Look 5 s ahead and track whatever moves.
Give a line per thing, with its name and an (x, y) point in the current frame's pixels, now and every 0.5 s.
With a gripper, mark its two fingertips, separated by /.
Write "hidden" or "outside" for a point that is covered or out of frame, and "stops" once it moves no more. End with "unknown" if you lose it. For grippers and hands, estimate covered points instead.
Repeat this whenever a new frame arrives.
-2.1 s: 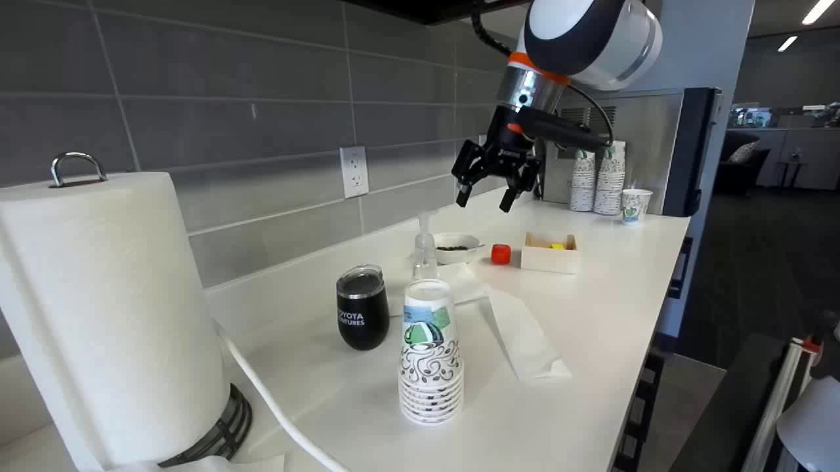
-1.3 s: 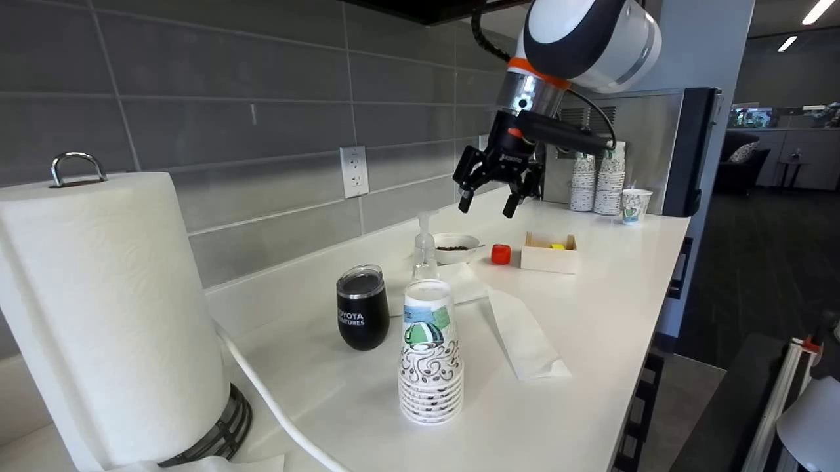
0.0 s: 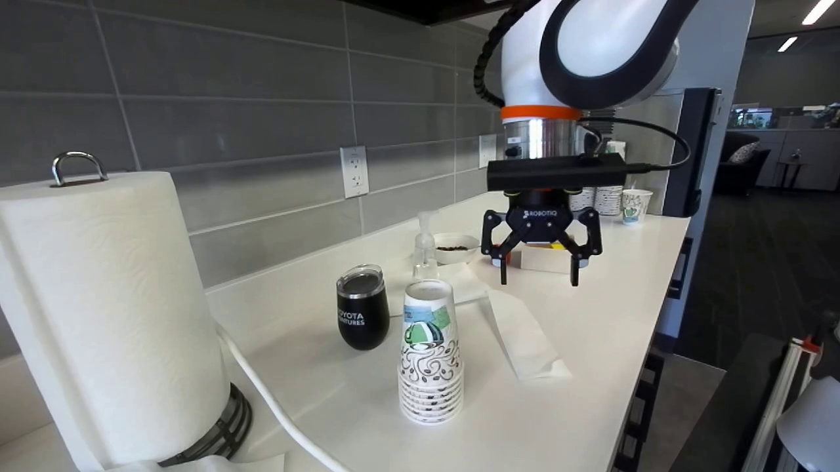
gripper: (571, 282)/(507, 282) (579, 296)/(515, 296) (594, 321)/(529, 322) (610, 345)/(545, 344) (607, 357)/(544, 353) (602, 363)/(551, 358) (586, 369)/(571, 368) (578, 368)/(575, 368) (580, 364)/(542, 358) (586, 358)/(523, 347) (579, 356)/(518, 345)

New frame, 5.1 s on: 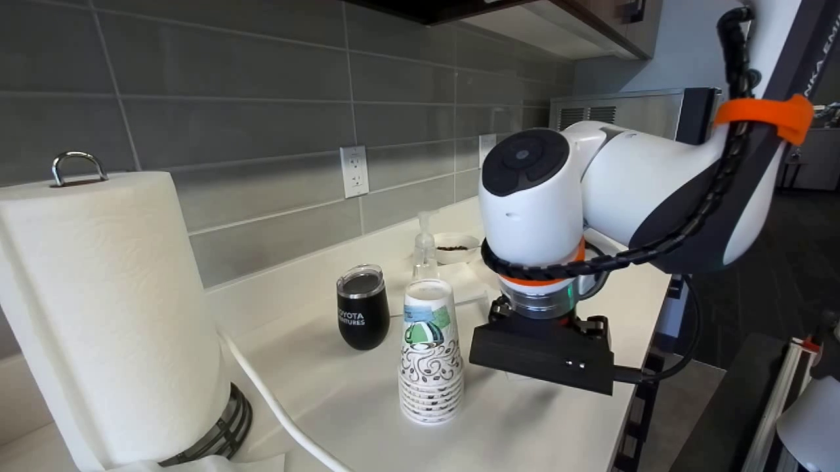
gripper: (578, 358)/(517, 346) (574, 362)/(516, 350) (569, 356)/(513, 345) (565, 363)/(508, 351) (563, 366)/(506, 354) (553, 370)/(512, 361) (532, 366)/(526, 365) (539, 367)/(518, 362) (533, 367)/(524, 365) (543, 370)/(513, 363) (538, 366)/(516, 361)

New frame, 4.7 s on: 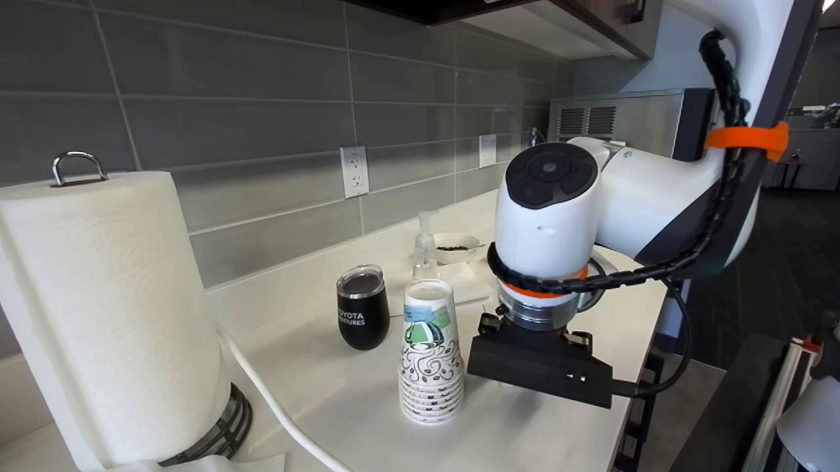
white paper napkin: (512, 341) (512, 340) (514, 337) (517, 335) (514, 297) (550, 261) (577, 253) (566, 262) (534, 280) (509, 282) (489, 274)
gripper: (548, 369)/(507, 360) (529, 362)/(525, 361) (528, 348)/(527, 348) (528, 314)/(527, 313) (524, 251)/(524, 251) (568, 198)/(567, 199) (600, 182)/(599, 182) (580, 206)/(579, 206) (536, 223)/(536, 223) (493, 222)/(492, 222) (482, 213)/(481, 213)

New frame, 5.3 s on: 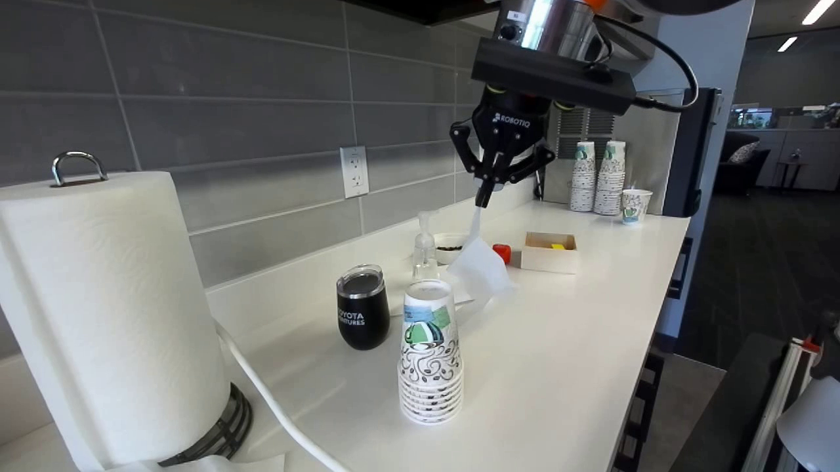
white paper napkin: (478, 270) (529, 269) (585, 268) (661, 262) (678, 268) (632, 298) (590, 326) (576, 327) (588, 301) (600, 275) (610, 247)
gripper: (481, 204)/(480, 204) (513, 197)/(512, 197) (612, 211)/(611, 211) (675, 185)/(674, 185) (676, 202)/(675, 202) (632, 238)/(631, 239) (582, 265)/(582, 265) (558, 276)/(558, 276) (560, 243)/(559, 243) (592, 201)/(592, 201) (611, 177)/(610, 177)

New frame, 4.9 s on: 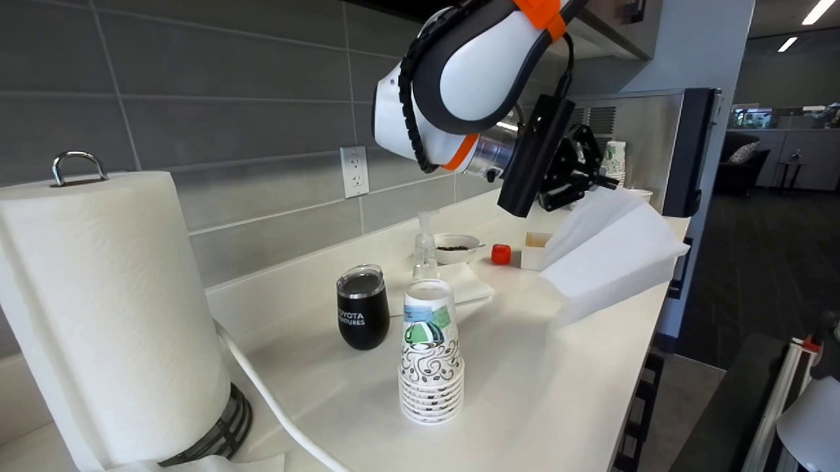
white paper napkin: (610, 252) (610, 220) (600, 240) (603, 260) (590, 252) (577, 246) (573, 258) (564, 264) (552, 270) (545, 286) (539, 300)
gripper: (611, 182)/(611, 182) (603, 151)/(602, 152) (597, 173)/(597, 174) (593, 194)/(593, 194) (574, 186)/(574, 186) (563, 177)/(563, 178) (560, 200)/(560, 200) (556, 207)/(556, 207) (549, 210)/(549, 211) (549, 231)/(549, 232) (550, 250)/(550, 251)

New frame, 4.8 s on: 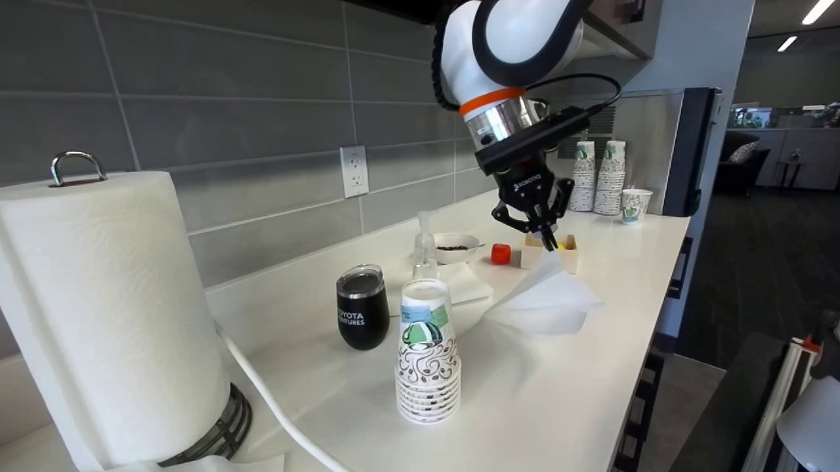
white paper napkin: (543, 300) (537, 294) (548, 271) (540, 256) (502, 270) (468, 278) (445, 263) (435, 256) (463, 251) (527, 238) (575, 228)
gripper: (552, 247)/(552, 247) (550, 245)/(549, 245) (563, 216)/(562, 216) (558, 207)/(557, 207) (508, 222)/(507, 222) (457, 224)/(457, 224) (430, 212)/(429, 212) (429, 208)/(428, 208) (450, 215)/(449, 215) (521, 190)/(521, 190) (587, 168)/(587, 168)

